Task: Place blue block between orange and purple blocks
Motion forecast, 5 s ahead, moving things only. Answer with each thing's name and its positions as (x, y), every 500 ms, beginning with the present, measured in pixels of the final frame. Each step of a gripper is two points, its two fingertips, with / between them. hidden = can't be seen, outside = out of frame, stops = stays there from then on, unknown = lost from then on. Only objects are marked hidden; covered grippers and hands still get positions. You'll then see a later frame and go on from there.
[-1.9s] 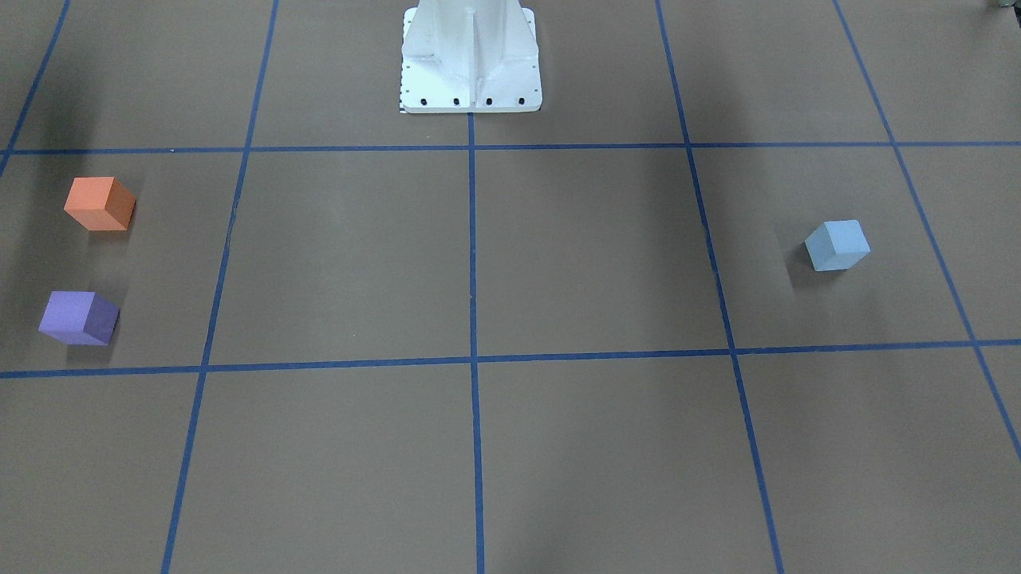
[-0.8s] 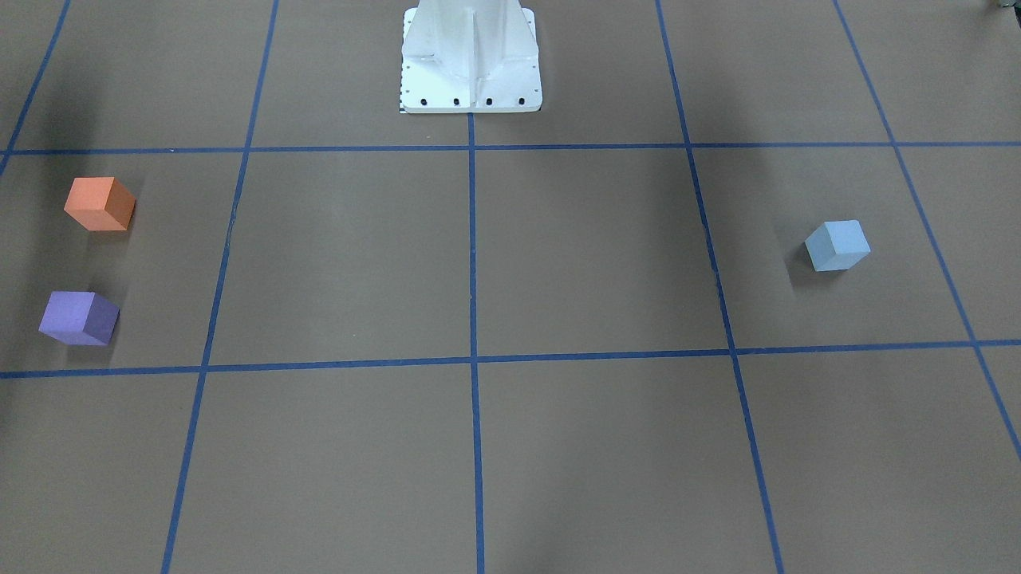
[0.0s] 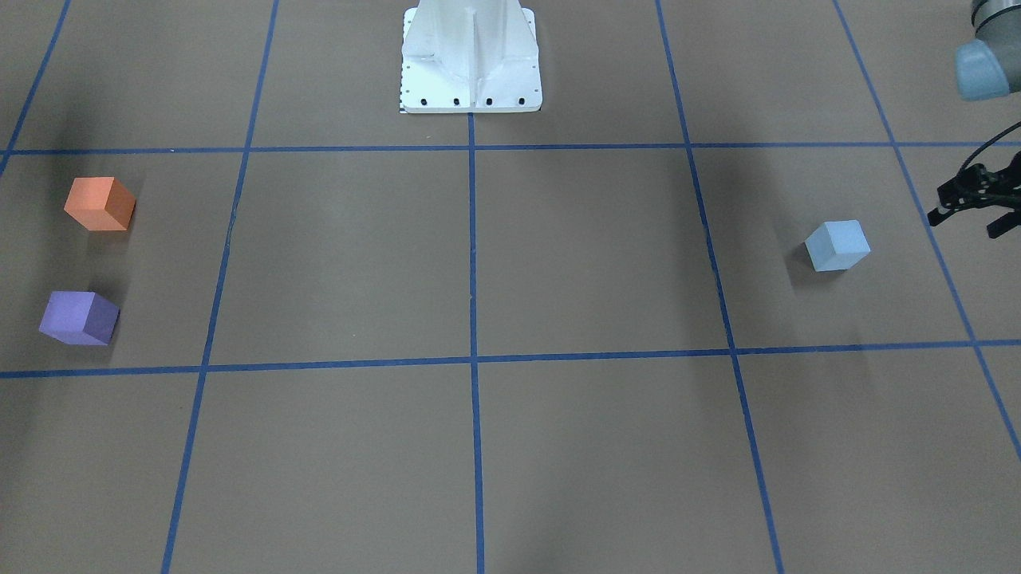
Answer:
light blue block: (838, 246) (838, 246) (838, 246) (834, 247) (798, 250) (679, 250) (559, 249) (496, 249) (482, 251) (471, 252) (471, 252)
robot's left gripper: (987, 234)/(932, 222) (888, 247)/(838, 246) (873, 247)/(823, 247) (858, 251)/(811, 250) (820, 258)/(790, 255) (745, 264)/(710, 262) (576, 248)/(541, 250) (499, 256)/(467, 257) (489, 256)/(455, 256) (510, 261)/(452, 259) (644, 265)/(581, 255)
robot's right gripper: outside outside outside outside outside outside outside outside outside outside (124, 219)/(59, 246)

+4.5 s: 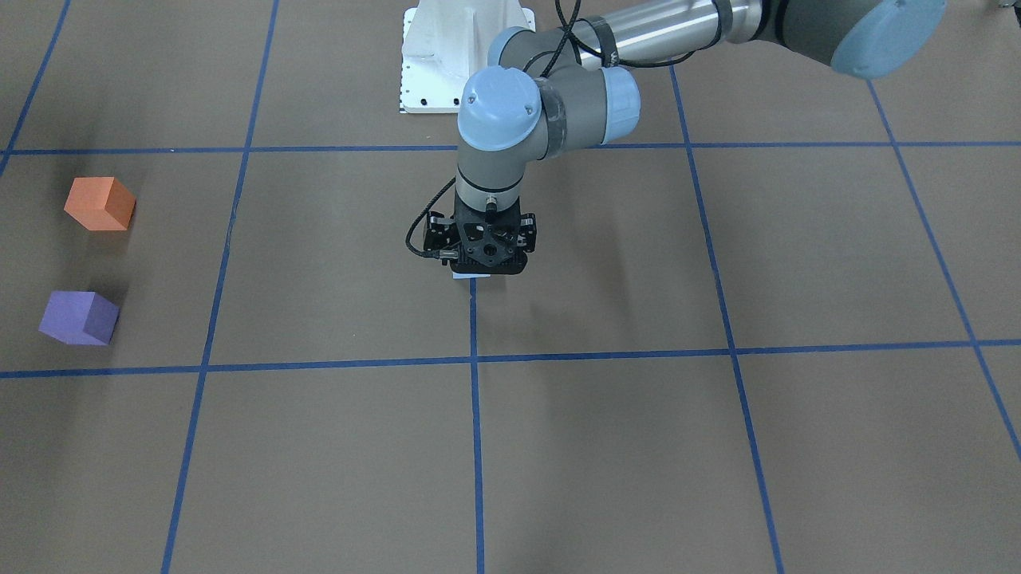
light blue block: (471, 252) (471, 252) (471, 252) (471, 252) (471, 252) (471, 252) (445, 255) (370, 263) (294, 272) (223, 274) (160, 266)
robot's left gripper: (506, 260)/(448, 259) (624, 264)/(562, 254) (854, 283)/(786, 264) outside/(988, 233) outside outside outside outside stops
robot's right gripper: outside (106, 217)/(40, 245) (303, 219)/(242, 241) (438, 221)/(378, 235) (486, 231)/(430, 240) (492, 243)/(437, 250) (493, 256)/(443, 262) (477, 265)/(441, 270) (352, 271)/(312, 279) (152, 263)/(108, 272) (68, 249)/(27, 254)

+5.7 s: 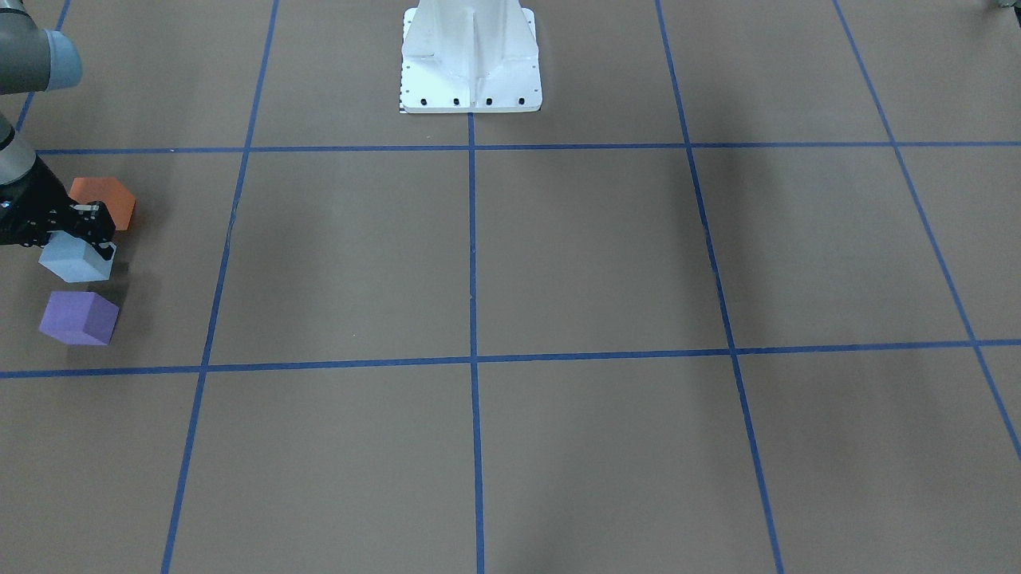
robot's right gripper: (109, 258)/(72, 260) (125, 254)/(68, 258) (91, 244)/(29, 254) outside outside stops

